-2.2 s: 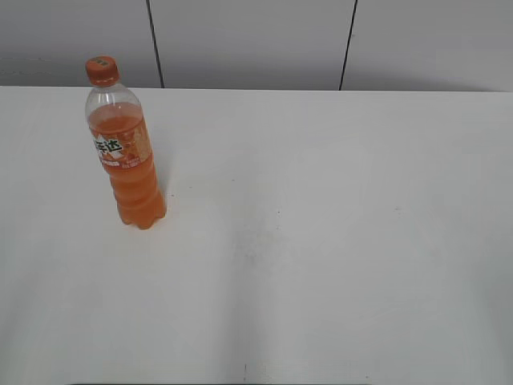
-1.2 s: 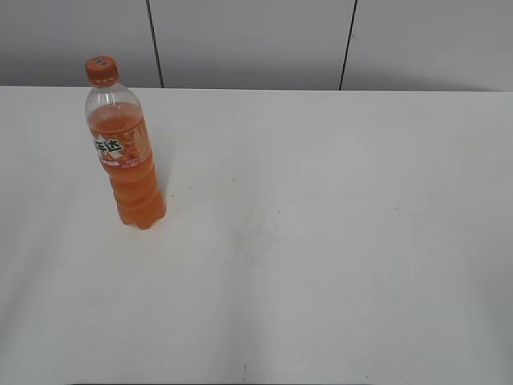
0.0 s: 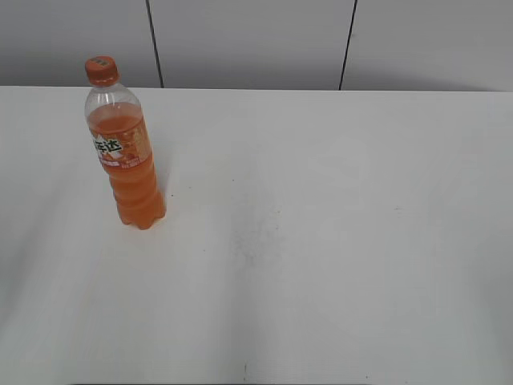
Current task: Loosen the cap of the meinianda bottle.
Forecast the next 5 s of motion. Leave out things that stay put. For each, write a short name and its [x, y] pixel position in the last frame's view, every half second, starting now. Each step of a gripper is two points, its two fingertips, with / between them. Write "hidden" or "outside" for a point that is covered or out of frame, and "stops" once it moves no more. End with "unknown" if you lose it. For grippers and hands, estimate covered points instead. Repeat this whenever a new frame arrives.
orange soda bottle: [124, 149] [124, 149] [124, 149] [124, 149] [125, 149] [126, 148] [126, 148] [131, 149] [200, 145] [253, 137] [260, 150]
robot's left gripper: outside [12, 155]/[50, 168] [23, 152]/[59, 170] [56, 150]/[74, 177] [103, 152]/[110, 180] [145, 163]/[149, 189] [153, 170]/[156, 190] [156, 172]/[159, 190] [224, 172]/[227, 192] [278, 155]/[284, 177] [278, 173]/[285, 192]

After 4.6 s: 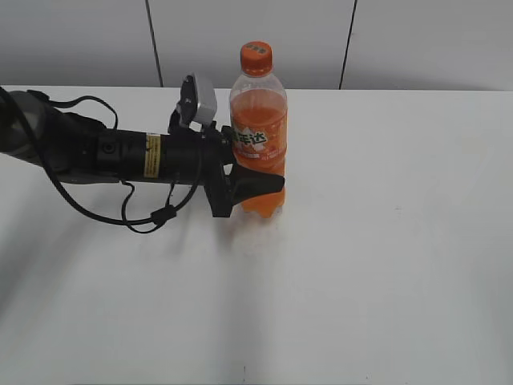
orange soda bottle: [259, 136] [260, 151] stops
robot's left gripper: [279, 157]/[286, 179] [277, 173]/[285, 192] [278, 173]/[286, 192] [278, 173]/[286, 192] [278, 174]/[286, 192] [278, 174]/[286, 192] [278, 173]/[286, 192] [278, 173]/[286, 192] [279, 175]/[286, 193] stops
robot's right gripper: outside outside outside outside outside outside outside outside outside/[487, 14] [352, 13]/[392, 31] [269, 19]/[306, 36]

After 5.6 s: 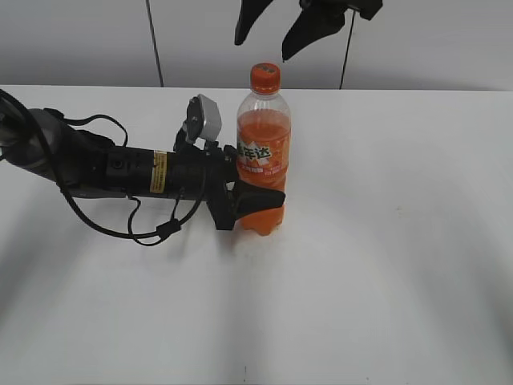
robot's right gripper: [241, 43]/[279, 56] [244, 64]/[283, 72] [241, 71]/[277, 79] [243, 73]/[279, 80] [246, 79]/[274, 83] [250, 79]/[275, 83] [252, 84]/[273, 79] [247, 89]/[260, 77] [248, 91]/[255, 76] [252, 94]/[253, 75] [254, 94]/[253, 75]

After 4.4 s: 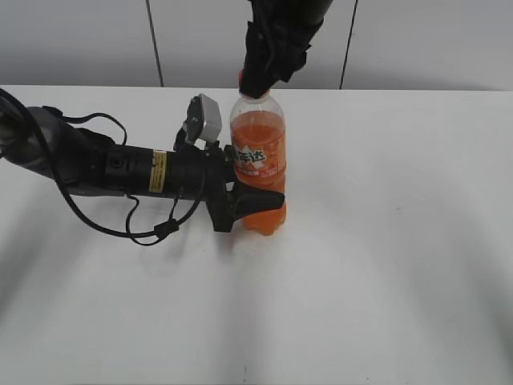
robot's right gripper: [251, 93]/[252, 75] [255, 94]/[254, 75] [254, 94]/[254, 75] [254, 95]/[254, 74] [250, 93]/[254, 67] [241, 48]/[273, 44] [248, 46]/[286, 52] [242, 76]/[278, 82] [244, 85]/[279, 90] [244, 79]/[280, 85] [243, 80]/[279, 85]

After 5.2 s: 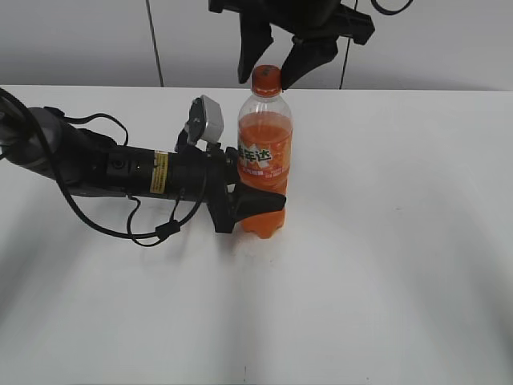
robot's right gripper: [243, 81]/[277, 87] [250, 83]/[275, 85] [252, 88]/[270, 80] [256, 91]/[265, 76] [260, 93]/[261, 74] [255, 95]/[249, 76] [257, 96]/[246, 76] [259, 95]/[245, 75] [259, 95]/[245, 75] [259, 96]/[244, 74] [258, 97]/[243, 71]

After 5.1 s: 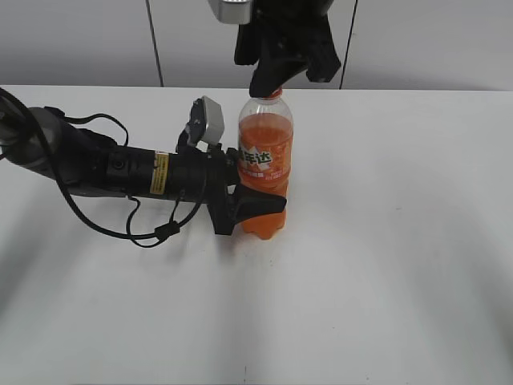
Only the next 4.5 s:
robot's right gripper: [256, 94]/[243, 67] [215, 43]/[224, 21] [247, 33]/[279, 34] [255, 47]/[288, 52] [248, 58]/[282, 63] [248, 74]/[286, 80] [242, 81]/[280, 88] [249, 86]/[275, 90] [251, 89]/[274, 87] [255, 95]/[268, 82]

